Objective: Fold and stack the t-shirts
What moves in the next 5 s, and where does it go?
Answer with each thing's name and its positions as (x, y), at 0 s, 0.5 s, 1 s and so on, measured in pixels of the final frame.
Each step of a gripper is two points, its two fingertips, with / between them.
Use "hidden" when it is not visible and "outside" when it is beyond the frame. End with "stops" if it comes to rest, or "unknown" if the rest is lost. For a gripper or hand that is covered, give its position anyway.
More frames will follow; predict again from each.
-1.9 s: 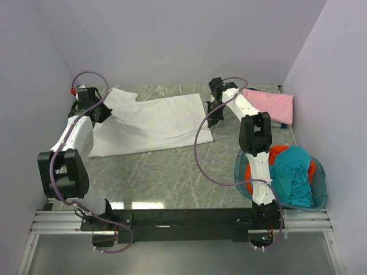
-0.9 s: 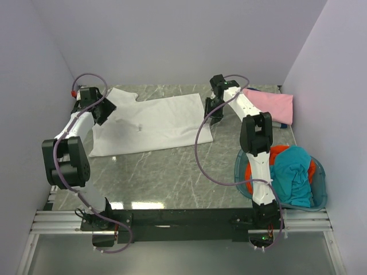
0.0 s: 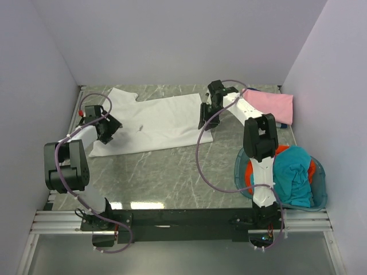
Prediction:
white t-shirt: (150, 124) (150, 124) (155, 137) (159, 146) (159, 147) (160, 148) (159, 155) (160, 161) stops
robot's left gripper: (112, 137)/(121, 127) (113, 143)/(122, 132) (114, 153)/(123, 142) (115, 162)/(123, 150) (126, 147)/(135, 136) (129, 151)/(139, 141) (128, 157)/(138, 147) (123, 165)/(134, 154) (122, 133)/(134, 124) (124, 126)/(135, 118) (124, 127)/(136, 119)
robot's right gripper: (199, 129)/(205, 130) (201, 138)/(206, 139) (208, 157)/(215, 159) (214, 167)/(221, 168) (207, 152)/(213, 153) (209, 163)/(215, 164) (210, 176)/(217, 178) (212, 180)/(219, 181) (214, 140)/(221, 141) (221, 137)/(227, 138) (219, 135)/(224, 136)

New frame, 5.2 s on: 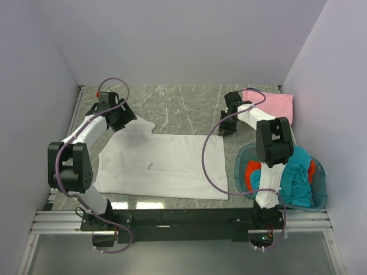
white t-shirt: (160, 162) (160, 162) (160, 162) (160, 162) (160, 162) (160, 161) (160, 160) (161, 153) (163, 149) (164, 151) (165, 156)
robot's left gripper: (125, 126)/(136, 118) (126, 123)/(137, 115) (128, 115)/(136, 110) (129, 113)/(136, 111) (131, 115)/(138, 113) (132, 113)/(137, 112) (134, 112)/(134, 112) (137, 106)/(137, 106) (137, 101)/(137, 101) (133, 112)/(133, 112) (126, 124)/(126, 124)
robot's right gripper: (219, 135)/(224, 136) (221, 136)/(223, 137) (223, 139)/(223, 139) (224, 139)/(224, 139) (223, 137)/(223, 137) (223, 138)/(223, 138) (223, 136)/(223, 136) (222, 123)/(222, 123) (223, 123)/(223, 123) (225, 128)/(225, 128) (226, 141)/(226, 141)

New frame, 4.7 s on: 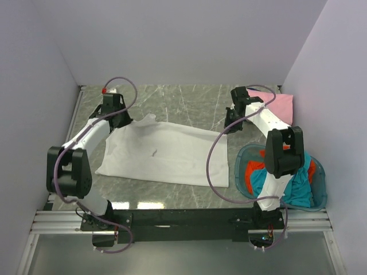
white t-shirt: (165, 153) (166, 158) (166, 160) stops
robot's left gripper: (130, 121)/(130, 121) (125, 134)/(125, 134) (118, 141)/(118, 141) (118, 151)/(118, 151) (120, 160)/(120, 160) (119, 165)/(119, 165) (116, 165)/(116, 165) (113, 171)/(119, 162) (126, 158)/(133, 150) (144, 152)/(148, 149) (148, 158)/(151, 156)
robot's right gripper: (226, 133)/(226, 133) (227, 144)/(227, 144) (227, 152)/(227, 152) (227, 156)/(227, 156) (226, 156)/(226, 156) (227, 157)/(227, 157) (228, 158)/(228, 158) (223, 160)/(230, 161) (222, 158)/(230, 159) (221, 156)/(228, 157) (220, 156)/(227, 157)

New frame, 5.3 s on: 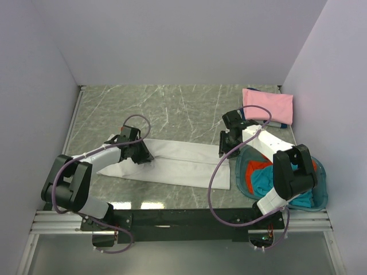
white t-shirt: (166, 162) (167, 162) (167, 162) (167, 162) (170, 156) (175, 151) (176, 150) stops
robot's left gripper: (150, 160)/(153, 158) (148, 159)/(156, 154) (138, 153)/(150, 144) (126, 165)/(138, 155) (130, 144)/(142, 137) (140, 124)/(153, 120) (155, 116)/(167, 114) (166, 111)/(177, 110) (169, 111)/(180, 108) (157, 101)/(170, 98) (140, 164)/(154, 160)
robot's right gripper: (220, 156)/(227, 157) (221, 156)/(228, 157) (215, 148)/(222, 148) (211, 156)/(218, 156) (209, 162)/(216, 162) (204, 174)/(211, 174) (193, 183)/(200, 182) (179, 187)/(186, 186) (179, 180)/(188, 179) (195, 192)/(205, 190) (193, 194)/(202, 192)

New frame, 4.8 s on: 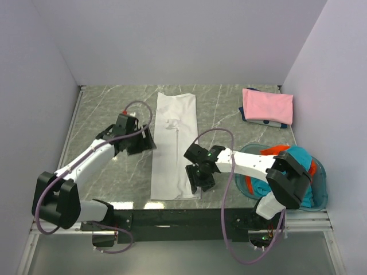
white t-shirt: (175, 148) (175, 148) (175, 148) (175, 148) (175, 148) (175, 148) (175, 148) (175, 146) (175, 139) (176, 133) (176, 128)
robot's left gripper: (142, 151)/(156, 147) (140, 176)/(154, 172) (142, 188)/(151, 185) (144, 192)/(152, 190) (146, 195)/(153, 193) (148, 199)/(153, 198) (152, 199)/(152, 199) (154, 190)/(154, 190) (158, 170)/(158, 170) (157, 150)/(157, 150) (158, 133)/(158, 133)
robot's right gripper: (193, 193)/(203, 191) (196, 197)/(201, 196) (197, 199)/(198, 199) (197, 199)/(198, 199) (197, 199)/(198, 199) (197, 199)/(198, 199) (197, 199)/(197, 199) (197, 191)/(197, 191) (195, 171)/(195, 171) (195, 151)/(195, 151) (198, 135)/(198, 135)

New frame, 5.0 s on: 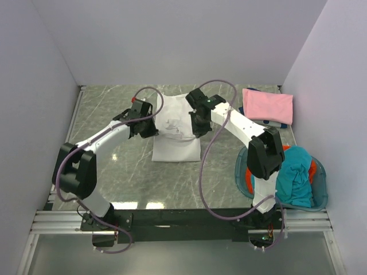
robot's left gripper: (157, 134)/(157, 134) (159, 124)/(159, 124) (152, 127)/(161, 122) (149, 136)/(160, 131) (147, 150)/(158, 145) (147, 152)/(157, 148) (148, 152)/(157, 148) (149, 152)/(156, 149) (151, 154)/(156, 152) (155, 153)/(156, 153) (155, 154)/(155, 154)
robot's right gripper: (198, 137)/(198, 137) (194, 125)/(194, 125) (191, 122)/(200, 122) (197, 131)/(207, 132) (199, 149)/(206, 150) (197, 151)/(203, 152) (197, 155)/(201, 155) (198, 156)/(199, 156) stops

